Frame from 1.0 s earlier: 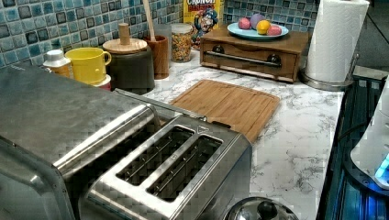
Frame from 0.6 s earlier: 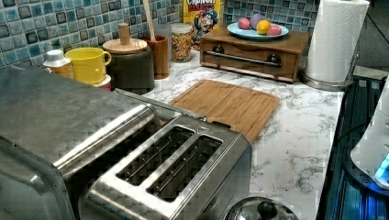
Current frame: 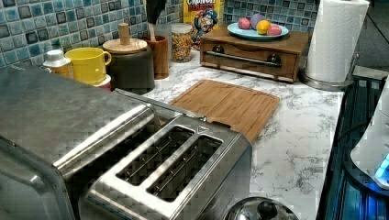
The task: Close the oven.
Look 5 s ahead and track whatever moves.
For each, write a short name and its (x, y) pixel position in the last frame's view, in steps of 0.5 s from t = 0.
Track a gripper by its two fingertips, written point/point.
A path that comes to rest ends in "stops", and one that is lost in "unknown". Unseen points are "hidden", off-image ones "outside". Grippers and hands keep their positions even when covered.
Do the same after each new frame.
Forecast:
toaster oven door with metal handle: (146, 122) (146, 122) (146, 122) (146, 122) (146, 122) (146, 122) (146, 122) (146, 121) (145, 120) (142, 114) (138, 109)
black robot gripper: (150, 24)/(154, 25) (175, 50)/(179, 52) (171, 69)/(176, 70) (168, 87)/(172, 89) (164, 106)/(168, 108) (165, 107)/(169, 109) (164, 108)/(169, 110) (164, 107)/(168, 109) (163, 105)/(167, 107) (157, 95)/(162, 97) (149, 86)/(154, 88)

